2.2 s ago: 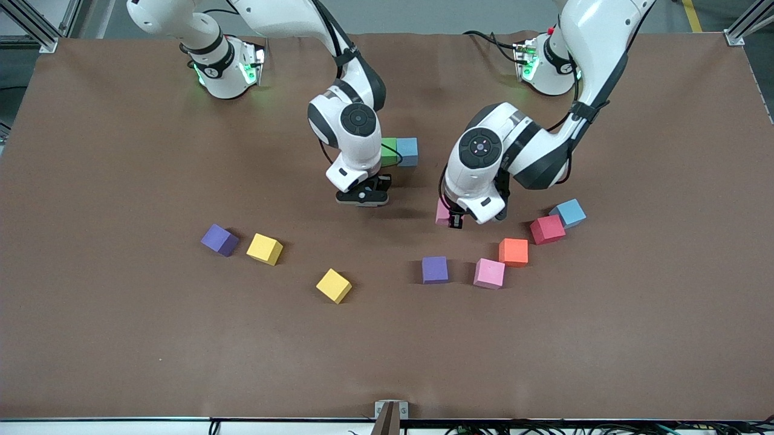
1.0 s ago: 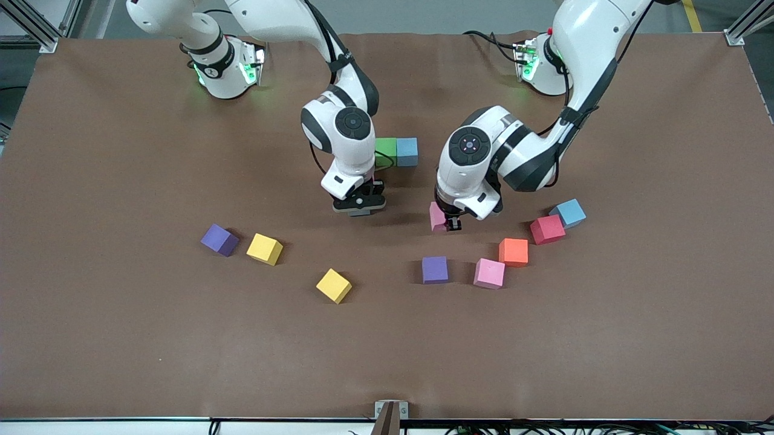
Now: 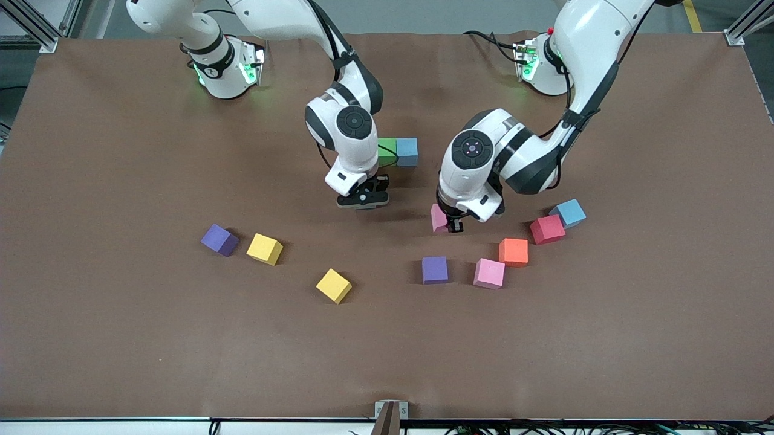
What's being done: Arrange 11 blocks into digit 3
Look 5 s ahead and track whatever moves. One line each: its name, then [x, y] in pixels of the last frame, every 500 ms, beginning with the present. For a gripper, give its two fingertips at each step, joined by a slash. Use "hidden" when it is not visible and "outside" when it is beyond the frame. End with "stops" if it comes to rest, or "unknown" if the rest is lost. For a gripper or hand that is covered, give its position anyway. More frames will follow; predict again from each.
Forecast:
pink block: [443, 217] [443, 217] [442, 217] [440, 217] [430, 211] [413, 202] [400, 196] [393, 193] stops
robot's left gripper: [450, 226]/[447, 209] [449, 226]/[447, 209] [449, 225]/[446, 209] [447, 226]/[445, 209] [440, 221]/[438, 204] [417, 207]/[415, 192] [402, 202]/[400, 187] [396, 201]/[394, 186] stops
robot's right gripper: [354, 198]/[373, 196] [354, 197]/[373, 195] [354, 197]/[373, 195] [348, 196]/[378, 193] [342, 195]/[373, 193] [304, 208]/[338, 211] [254, 230]/[287, 240] [235, 242]/[266, 255] [244, 245]/[272, 257] [251, 246]/[278, 257] [256, 247]/[276, 255]

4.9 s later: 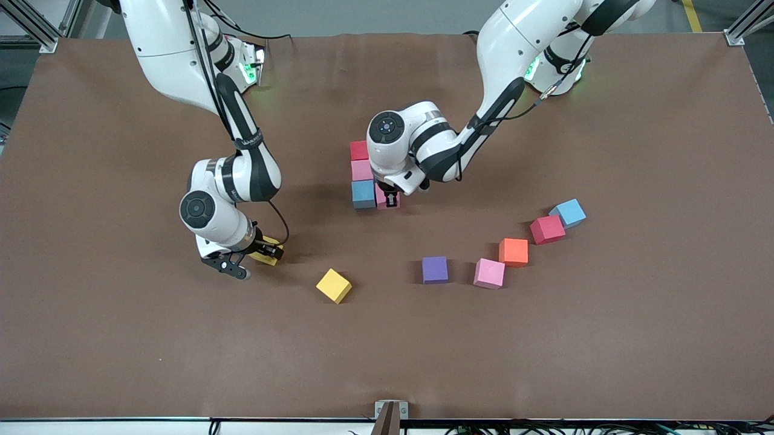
yellow block: [265, 249] [276, 250] [319, 242] [341, 236] [362, 230] [380, 224] [385, 220] [390, 217] stops
robot's left gripper: [391, 203]/[389, 187] [389, 208]/[387, 181] [392, 209]/[389, 180] [412, 224]/[409, 193] [447, 263]/[438, 231] [445, 280]/[438, 248] [445, 283]/[439, 251] [444, 283]/[438, 252] [442, 287]/[436, 256] [440, 287]/[435, 260] [450, 295]/[446, 274]
robot's right gripper: [255, 246]/[277, 256] [266, 248]/[285, 254] [309, 241]/[329, 241] [328, 233]/[349, 231] [352, 232]/[373, 229] [367, 229]/[388, 225] [373, 224]/[394, 222] [377, 218]/[397, 216] [380, 215]/[400, 212] stops

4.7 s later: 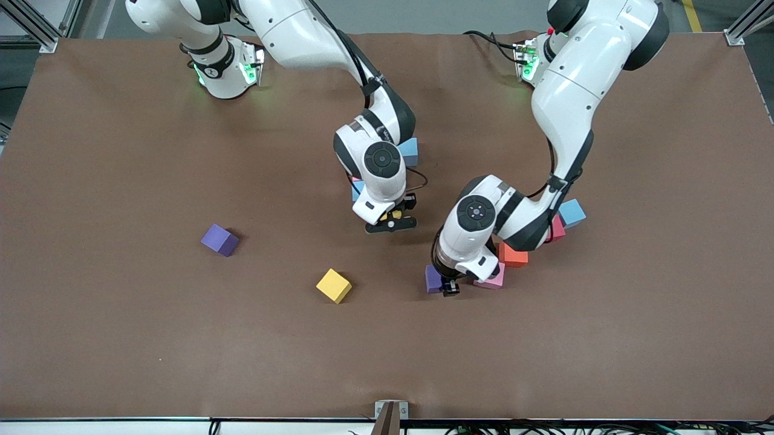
yellow block: [393, 211] [392, 211] [389, 214] [374, 226] [367, 222] [364, 215] stops
purple block: [438, 278] [444, 277] [443, 269] [445, 264] [434, 239] [420, 211] [412, 204] [411, 199] [410, 194] stops
robot's left gripper: [443, 290]/[439, 270] [451, 291]/[446, 270] [448, 280]/[444, 259] [450, 276]/[446, 256] [438, 244]/[436, 224] [424, 222]/[423, 203] [415, 213]/[413, 195] [415, 209]/[412, 191] [414, 201]/[411, 184] stops
robot's right gripper: [380, 213]/[400, 211] [379, 212]/[399, 209] [378, 213]/[398, 211] [362, 228]/[382, 226] [347, 225]/[367, 223] [354, 220]/[374, 218] [356, 217]/[376, 214] [355, 216]/[375, 214] [354, 216]/[377, 213] [350, 216]/[381, 211] [355, 214]/[386, 209]

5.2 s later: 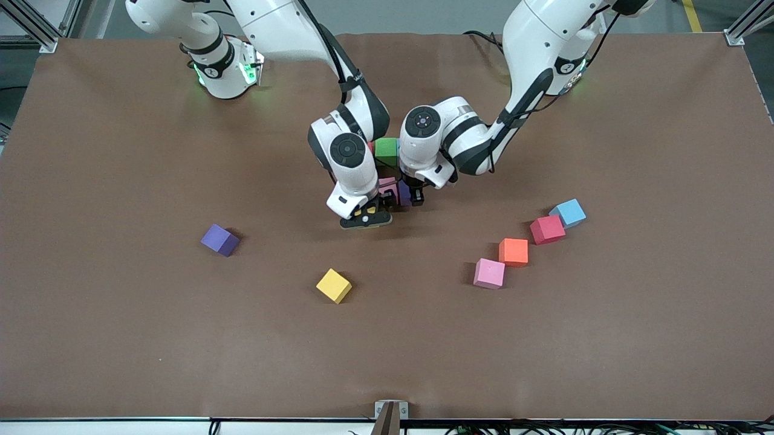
robot's left gripper: [414, 200]/[410, 182] [412, 198]/[409, 181] [413, 199]/[409, 175] [413, 199]/[409, 171] [422, 194]/[418, 165] [463, 239]/[459, 206] [488, 285]/[484, 252] [494, 292]/[495, 258] stops
robot's right gripper: [355, 214]/[386, 209] [351, 217]/[381, 212] [346, 218]/[377, 213] [346, 218]/[376, 213] [340, 219]/[373, 215] [279, 241]/[314, 244] [289, 246]/[321, 259] [316, 267]/[344, 284] [318, 276]/[344, 295] [326, 280]/[343, 291] [326, 280]/[345, 279]

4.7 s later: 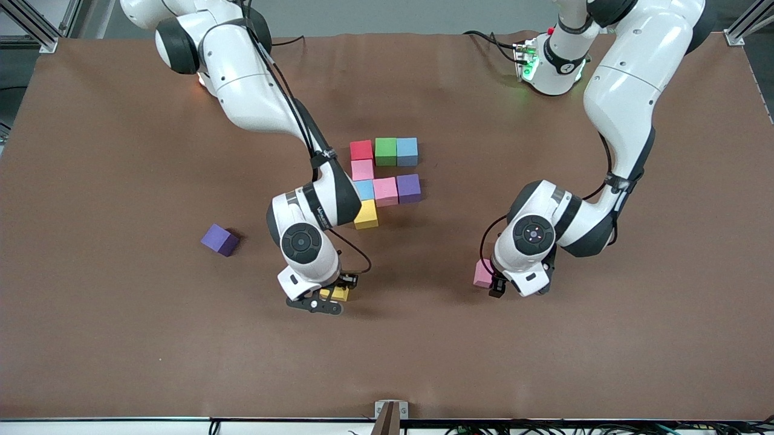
yellow block: [334, 288] [346, 267] [358, 246] [364, 236] stops
robot's right gripper: [326, 283]/[344, 287] [337, 266]/[356, 263] [351, 247]/[369, 243] [352, 238]/[370, 234] [355, 237]/[373, 233] stops

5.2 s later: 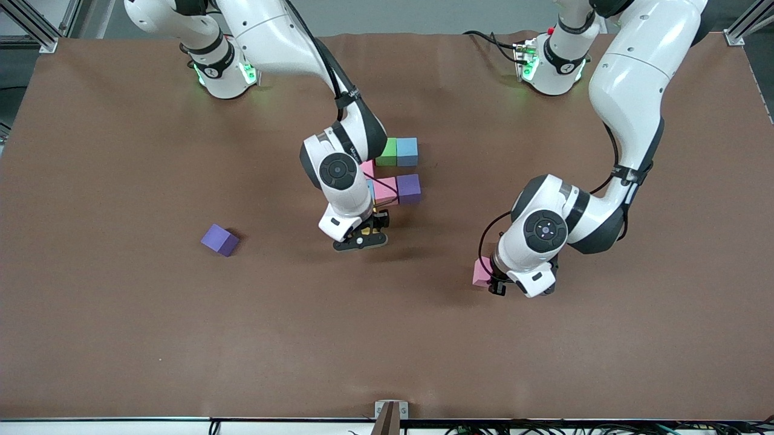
pink block: [486, 272] [486, 272] [486, 272] [473, 266] [442, 251] [415, 237] [404, 235] [397, 232] [394, 234] stops
robot's left gripper: [491, 283]/[494, 265] [491, 282]/[493, 264] [491, 283]/[492, 264] [480, 278]/[480, 259] [445, 259]/[443, 241] [419, 243]/[416, 226] [407, 242]/[404, 225] [402, 240]/[399, 223] [397, 242]/[395, 226] [395, 244]/[393, 226] [396, 251]/[392, 221]
robot's right gripper: [355, 234]/[377, 230] [350, 234]/[382, 228] [334, 237]/[368, 233] [219, 246]/[256, 250] [125, 228]/[166, 230] [93, 215]/[135, 219] [78, 214]/[123, 218] [74, 196]/[120, 199] [80, 193]/[128, 194] [73, 194]/[120, 196] [71, 196]/[118, 198]

